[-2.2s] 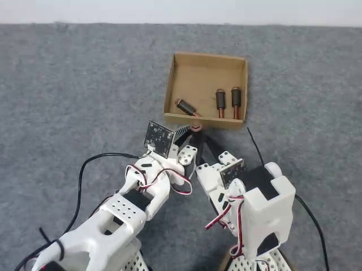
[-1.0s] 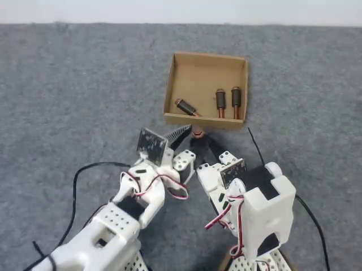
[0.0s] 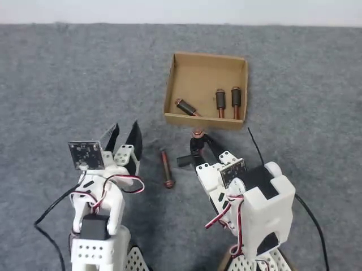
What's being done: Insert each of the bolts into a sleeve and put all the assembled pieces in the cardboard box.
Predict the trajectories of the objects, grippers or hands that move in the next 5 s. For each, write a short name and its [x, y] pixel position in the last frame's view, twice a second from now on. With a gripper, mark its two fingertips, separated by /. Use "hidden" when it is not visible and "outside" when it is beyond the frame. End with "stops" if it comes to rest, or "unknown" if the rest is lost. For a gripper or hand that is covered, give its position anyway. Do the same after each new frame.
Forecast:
copper bolt: [199, 140] [213, 127] [224, 107] [225, 91] [222, 97] [217, 102] [211, 105] [211, 105] hidden hidden hidden
black sleeve: [197, 140] [212, 127] [223, 107] [225, 88] hidden hidden hidden hidden hidden hidden hidden
left gripper: [117, 123]/[137, 120] [115, 139]/[134, 137] [114, 149]/[129, 147] [114, 149]/[124, 148] [114, 148]/[120, 148] [114, 148]/[118, 148] [114, 148]/[118, 148] [114, 148]/[118, 148] stops
right gripper: [193, 139]/[204, 136] [207, 126]/[218, 123] [217, 104]/[229, 103] [218, 86]/[231, 85] [215, 91]/[227, 90] [211, 98]/[222, 96] [205, 104]/[216, 102] [205, 105]/[218, 103] [207, 111]/[220, 108] [208, 116]/[222, 114] [202, 131]/[212, 125]

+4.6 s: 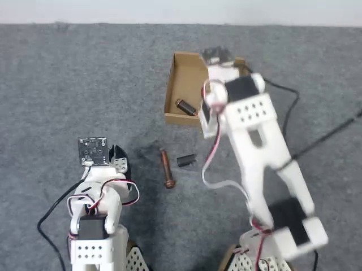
left gripper: [113, 145]/[117, 145] [113, 145]/[117, 145] [113, 145]/[117, 145] [113, 145]/[117, 145] [113, 145]/[117, 145] [113, 145]/[117, 145] [113, 145]/[117, 145] [113, 145]/[117, 145] [113, 146]/[117, 146] [117, 149]/[122, 149] [119, 152]/[123, 152]
right gripper: [209, 117]/[222, 115] [201, 135]/[210, 128] [193, 152]/[197, 141] [184, 169]/[184, 154] [184, 167]/[183, 152] [187, 166]/[184, 154] [187, 165]/[184, 155] [207, 141]/[215, 135] [243, 146]/[254, 144] [263, 164]/[274, 164] [268, 168]/[278, 168]

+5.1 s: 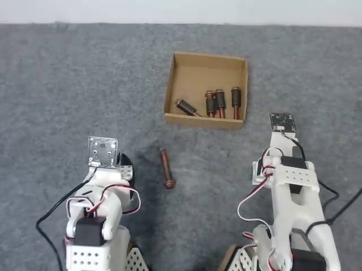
copper bolt: [167, 169] [167, 169] [167, 169] [167, 169] [167, 169] [166, 169] [162, 169] hidden [185, 180] stops
left gripper: [119, 152]/[123, 153] [117, 160]/[122, 160] [151, 160]/[161, 161] [160, 157]/[174, 158] [160, 158]/[174, 158] [160, 157]/[173, 158] [168, 156]/[172, 161] [174, 162]/[174, 171] [166, 173]/[171, 182] [165, 181]/[177, 187] [163, 182]/[176, 184]

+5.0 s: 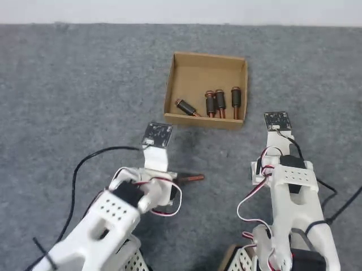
copper bolt: [185, 180] [185, 180] [185, 180] [184, 181] [184, 176] [184, 169] [184, 164] stops
left gripper: [163, 182]/[176, 184] [165, 179]/[178, 181] [165, 178]/[176, 180] [166, 176]/[175, 179] [169, 170]/[177, 171] [172, 161]/[180, 162] [175, 153]/[184, 153] [175, 149]/[186, 146] [172, 152]/[184, 148] [173, 156]/[187, 153] [176, 159]/[190, 157]

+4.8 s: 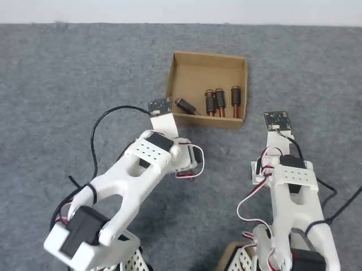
copper bolt: [184, 164] [184, 164] [184, 164] [180, 161] [145, 154] [140, 150] [136, 149] [137, 149] [137, 147] [137, 147] [141, 144]
black sleeve: hidden hidden hidden hidden hidden hidden [245, 105] [226, 96] [198, 106] [187, 135] [191, 140]
left gripper: [175, 160]/[191, 158] [176, 158]/[189, 155] [176, 156]/[187, 153] [174, 150]/[183, 148] [142, 142]/[150, 143] [137, 139]/[145, 140] [134, 138]/[142, 139] [134, 138]/[142, 139] [135, 137]/[143, 138] [135, 137]/[143, 138] [139, 133]/[147, 134]
right gripper: [266, 167]/[277, 166] [266, 167]/[277, 166] [266, 167]/[277, 166] [266, 167]/[277, 166] [266, 167]/[277, 166] [255, 135]/[267, 133] [239, 107]/[251, 105] [220, 97]/[232, 95] [192, 108]/[204, 104] [182, 136]/[193, 132] [184, 142]/[197, 138]

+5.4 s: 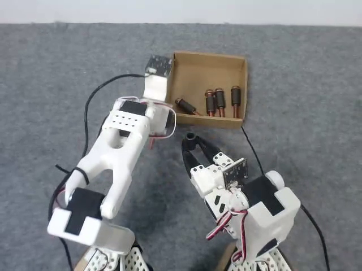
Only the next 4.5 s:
copper bolt: [156, 131] hidden [170, 95] [168, 96] [173, 105] [178, 110] [178, 111] [179, 112] [182, 113] [184, 109]
black sleeve: [191, 140] [187, 145] [184, 145] [183, 146] [183, 146] [183, 146] [185, 144] [187, 142] [190, 141] [191, 141]
left gripper: [154, 117]/[163, 119] [158, 95]/[166, 97] [164, 89]/[173, 90] [163, 89]/[173, 90] [168, 99]/[177, 101] [173, 104]/[182, 107] [172, 106]/[182, 108] [173, 107]/[183, 110] [176, 108]/[187, 110] [178, 104]/[188, 106]
right gripper: [184, 142]/[197, 138] [180, 146]/[192, 142] [178, 147]/[190, 143] [178, 148]/[189, 143] [178, 148]/[189, 143] [178, 148]/[189, 143] [179, 146]/[192, 141] [182, 144]/[194, 139] [184, 143]/[196, 138] [185, 142]/[196, 137]

